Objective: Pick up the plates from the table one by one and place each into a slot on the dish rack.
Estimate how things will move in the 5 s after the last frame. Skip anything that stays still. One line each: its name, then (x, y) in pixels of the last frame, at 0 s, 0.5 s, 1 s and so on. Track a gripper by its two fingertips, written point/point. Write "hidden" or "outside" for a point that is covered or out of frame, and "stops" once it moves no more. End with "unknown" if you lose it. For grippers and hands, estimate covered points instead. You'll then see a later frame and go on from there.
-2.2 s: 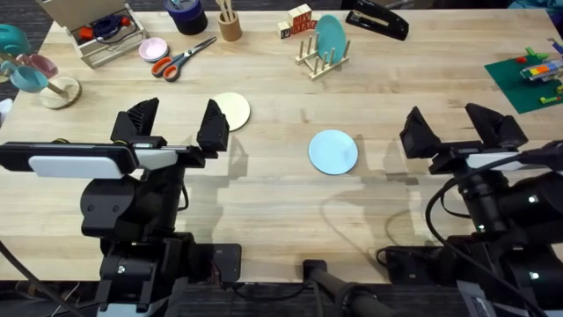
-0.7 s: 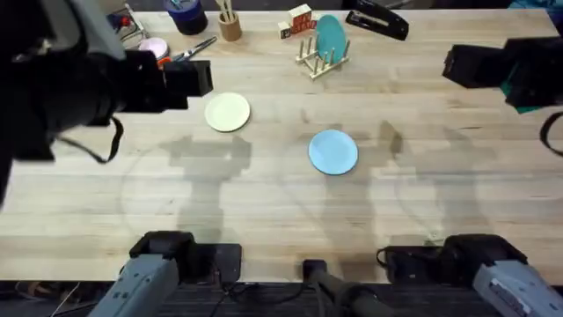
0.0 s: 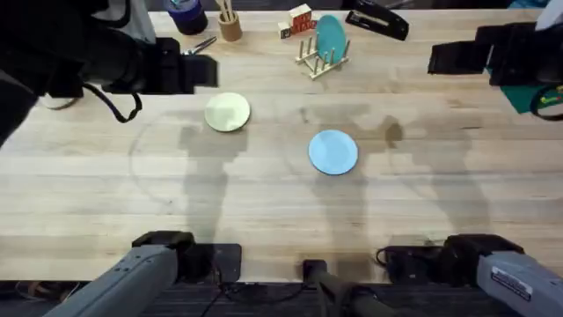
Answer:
robot's left gripper: (162, 78)/(203, 78) (189, 79)/(189, 79) (206, 88)/(206, 88) (213, 99)/(213, 99) (214, 104)/(214, 104) (218, 104)/(218, 104) stops
robot's right gripper: (438, 63)/(494, 62) (438, 63)/(494, 62) (438, 63)/(494, 62) (438, 63)/(494, 62) (438, 63)/(494, 62) (438, 64)/(494, 63) (438, 64)/(494, 63) (407, 62)/(449, 76) (315, 54)/(351, 65) (250, 69)/(283, 82) (231, 89)/(263, 105)

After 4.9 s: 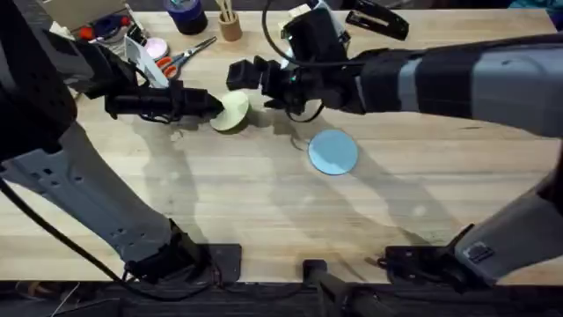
cream plate: (229, 111) (229, 111) (228, 110) (227, 108) (231, 104) (240, 92) (292, 79) (338, 62) (357, 36) (361, 22) (356, 0)
robot's left gripper: (220, 104)/(220, 104) (220, 104)/(220, 104) (220, 104)/(220, 104) (220, 104)/(220, 104) (220, 106)/(220, 106) (208, 86)/(208, 86) (218, 69)/(218, 69) (235, 78)/(235, 78) (223, 76)/(257, 94) (217, 72)/(264, 98) (217, 72)/(264, 98)
robot's right gripper: (234, 87)/(266, 102) (221, 95)/(251, 113) (216, 98)/(244, 117) (237, 106)/(237, 106) (237, 106)/(237, 106) (250, 88)/(250, 88) (293, 77)/(293, 77) (346, 52)/(346, 52) (364, 29)/(364, 29) (368, 16)/(368, 16) outside

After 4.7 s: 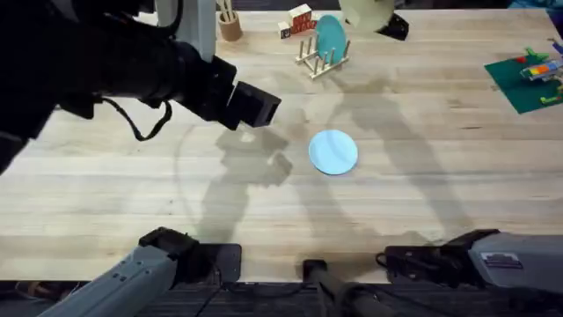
cream plate: (366, 0) (349, 0) (345, 3) (337, 9) (329, 15) (325, 21) (323, 27) (323, 29) (323, 33) (323, 41) (323, 43)
robot's right gripper: outside outside outside (337, 3)/(337, 3) (333, 2)/(333, 2) (330, 7)/(330, 7) (328, 22)/(328, 22) (328, 22)/(328, 22) (328, 23)/(328, 23) (325, 24)/(330, 21) (330, 15)/(341, 7)

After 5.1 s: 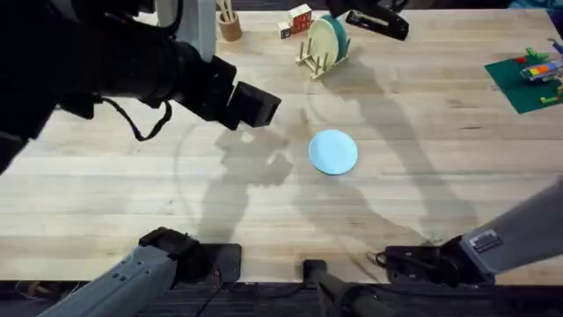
robot's left gripper: (217, 72)/(264, 98) (218, 72)/(265, 99) (219, 79)/(265, 105) (262, 102)/(263, 102) (311, 110)/(311, 110) (316, 132)/(317, 132) (327, 141)/(327, 141) (327, 147)/(327, 147) stops
robot's right gripper: (335, 7)/outside (368, 22)/outside (392, 86)/(442, 62) (412, 130)/(466, 111) (420, 139)/(475, 120) (420, 139)/(475, 122) (420, 140)/(475, 122) (420, 140)/(475, 122) (420, 140)/(475, 122) (421, 144)/(476, 126) (406, 146)/(458, 135)

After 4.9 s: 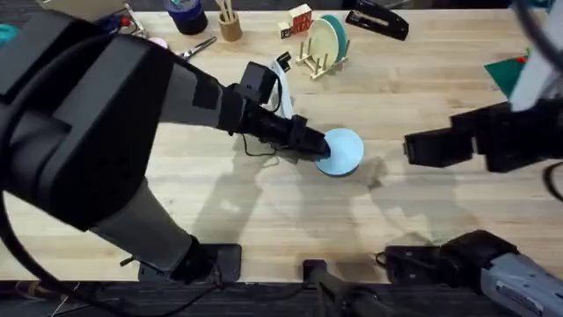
light blue plate: (339, 151) (340, 152) (340, 152) (339, 152) (338, 151) (337, 150) (340, 147) (356, 117) (370, 72) (376, 28) (372, 8)
robot's left gripper: (328, 151)/(328, 151) (329, 151)/(329, 151) (329, 151)/(329, 151) (329, 150)/(329, 150) (329, 150)/(329, 150) (329, 150)/(329, 150) (328, 149)/(329, 149) (313, 118)/(313, 118) (275, 118)/(275, 118) (227, 75)/(271, 95) (222, 72)/(268, 95)
robot's right gripper: (412, 145)/(466, 132) (379, 150)/(422, 144) (362, 156)/(400, 152) (351, 154)/(386, 154) (340, 144)/(370, 150) (346, 151)/(349, 152) (346, 148)/(347, 149) (364, 123)/(364, 123) (388, 55)/(388, 55) (389, 14)/(389, 14) outside

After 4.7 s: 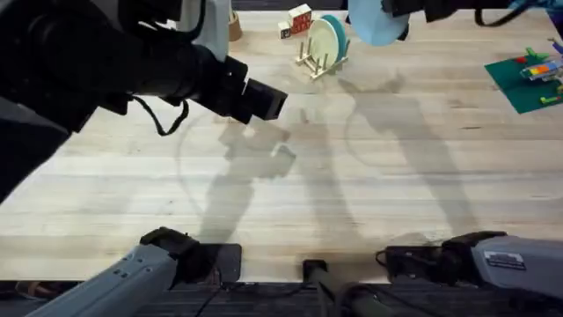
light blue plate: (378, 11) (368, 6) (358, 2) (355, 0) (357, 0) (352, 6) (346, 14) (342, 23) (342, 26) (339, 34) (339, 34)
robot's right gripper: (388, 2)/(388, 2) outside outside outside outside outside (353, 6)/(353, 6) (349, 19)/(349, 19) (348, 19)/(350, 18) (347, 20)/(351, 17) outside

